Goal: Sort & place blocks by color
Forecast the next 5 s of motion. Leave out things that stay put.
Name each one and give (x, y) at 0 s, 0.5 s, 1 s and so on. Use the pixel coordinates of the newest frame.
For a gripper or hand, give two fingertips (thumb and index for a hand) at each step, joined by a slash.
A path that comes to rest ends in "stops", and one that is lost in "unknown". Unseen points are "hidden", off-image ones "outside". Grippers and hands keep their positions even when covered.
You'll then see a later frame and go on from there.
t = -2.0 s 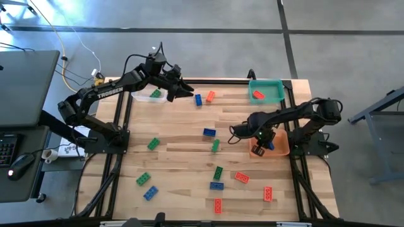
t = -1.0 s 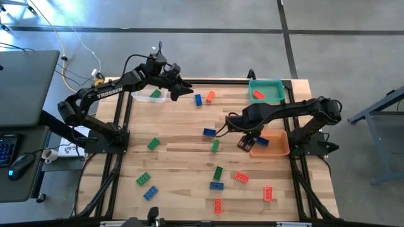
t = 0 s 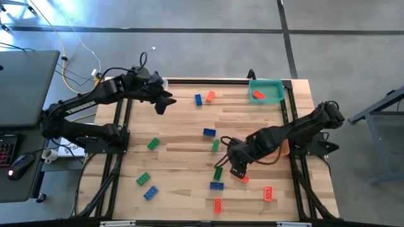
robot's left gripper: (173, 96)/(176, 101) (171, 100)/(175, 106) (169, 102)/(173, 108) (169, 102)/(172, 108) (168, 102)/(171, 108) (167, 100)/(171, 106) (167, 100)/(171, 107) (166, 94)/(170, 103) (179, 88)/(183, 99) (192, 96)/(194, 106) (202, 104)/(203, 115)
robot's right gripper: (235, 167)/(240, 156) (235, 179)/(241, 168) (238, 182)/(243, 171) (241, 183)/(245, 175) (243, 182)/(245, 178) (235, 162)/(237, 157) (234, 130)/(236, 126) (240, 105)/(244, 102) (256, 88)/(260, 86) (264, 87)/(268, 86) (262, 87)/(266, 86)

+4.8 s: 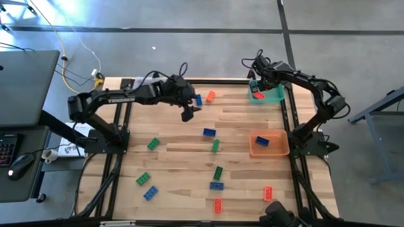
blue brick: (209, 132) (209, 132) (209, 132) (209, 132) (209, 131) (209, 129) (208, 127) (206, 107) (205, 91) (206, 90) (208, 89)
robot's left gripper: (199, 99)/(201, 110) (207, 112)/(208, 123) (208, 121)/(208, 131) (209, 125)/(207, 135) (208, 127)/(206, 137) (208, 129)/(206, 136) (206, 126)/(206, 129) (205, 106)/(205, 110) (202, 88)/(203, 93) (207, 88)/(208, 93) (208, 86)/(209, 91)
robot's right gripper: (263, 88)/(267, 87) (263, 88)/(267, 87) (260, 90)/(265, 89) (259, 91)/(268, 89) (259, 91)/(268, 89) (258, 93)/(267, 91) (255, 90)/(264, 87) (239, 93)/(247, 89) (216, 85)/(223, 80) (209, 85)/(217, 81) (209, 90)/(214, 87)

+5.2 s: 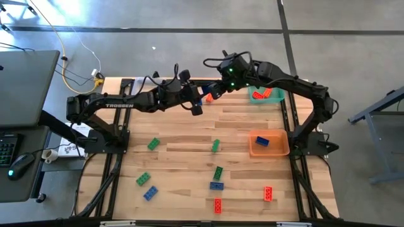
robot's left gripper: (208, 86)/(210, 91) (209, 85)/(211, 93) (207, 85)/(210, 95) (201, 85)/(204, 95) (200, 86)/(204, 96) (200, 86)/(204, 96) (200, 89)/(204, 99) (197, 91)/(202, 100) (179, 98)/(186, 105) (176, 107)/(182, 114) (174, 109)/(181, 116)
robot's right gripper: (211, 89)/(213, 87) (210, 89)/(212, 88) (222, 94)/(224, 93) (240, 108)/(243, 107) (250, 124)/(252, 122) (272, 141)/(274, 139) (282, 144)/(284, 142) (278, 143)/(280, 141) (278, 142)/(280, 140) (275, 143)/(280, 137) (266, 138)/(271, 132)

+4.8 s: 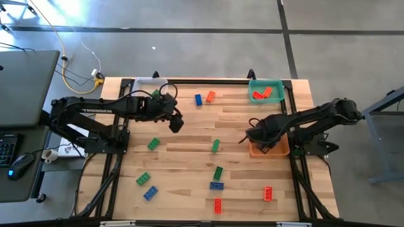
human hand: outside outside outside outside outside outside (236, 221)/(235, 212) (229, 216)/(223, 203) (220, 214)/(214, 204) (216, 214)/(210, 204) (218, 212)/(212, 202)
robot's left gripper: (176, 109)/(182, 116) (173, 110)/(180, 117) (172, 110)/(179, 117) (170, 106)/(177, 113) (166, 94)/(173, 101) (165, 85)/(172, 92) (165, 85)/(172, 91) (166, 85)/(173, 91) (167, 86)/(174, 92) stops
robot's right gripper: (271, 141)/(276, 135) (257, 134)/(263, 127) (239, 127)/(245, 119) (221, 109)/(226, 101) (218, 89)/(223, 82) (213, 78)/(219, 70) (212, 86)/(212, 76) (216, 90)/(211, 82) (214, 98)/(208, 91) stops

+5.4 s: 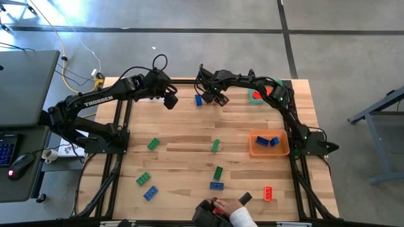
red brick: hidden hidden (206, 90) hidden hidden hidden hidden (258, 90) stops
human hand: (219, 211)/(214, 202) (222, 215)/(219, 207) (226, 218)/(223, 209) outside outside outside outside outside outside outside outside
robot's left gripper: (168, 87)/(174, 93) (168, 86)/(174, 93) (168, 86)/(174, 93) (168, 83)/(175, 90) (166, 81)/(173, 87) (166, 81)/(173, 87) (166, 81)/(173, 87) (165, 87)/(172, 94) (158, 105)/(166, 112) (154, 120)/(162, 127) (149, 135)/(157, 141)
robot's right gripper: (214, 100)/(209, 93) (216, 100)/(213, 97) (210, 94)/(209, 90) (215, 90)/(216, 86) (238, 95)/(239, 91) (253, 86)/(256, 83) (261, 89)/(264, 88) (263, 92)/(268, 91) (260, 93)/(268, 91) (260, 92)/(267, 90) (258, 90)/(264, 87)

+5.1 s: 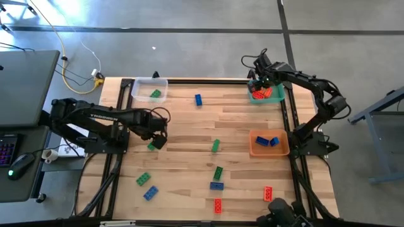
green brick: (153, 144) (153, 144) hidden hidden (177, 133) (181, 107) (165, 82) (156, 83) (155, 85) hidden hidden
robot's left gripper: (148, 137)/(156, 142) (146, 143)/(154, 148) (147, 142)/(153, 147) (155, 142)/(158, 145) (175, 139)/(177, 141) (182, 108)/(184, 110) (159, 85)/(163, 87) (152, 87)/(156, 88) (152, 90)/(156, 92) (153, 89)/(159, 92) (153, 86)/(160, 90)
robot's right gripper: (257, 87)/(263, 85) (252, 70)/(259, 68) (250, 69)/(257, 66) (235, 77)/(240, 74) (215, 86)/(218, 82) (205, 90)/(206, 84) (203, 97)/(204, 91) (206, 108)/(208, 102) (207, 113)/(210, 107) (208, 125)/(212, 119) (214, 142)/(219, 137)

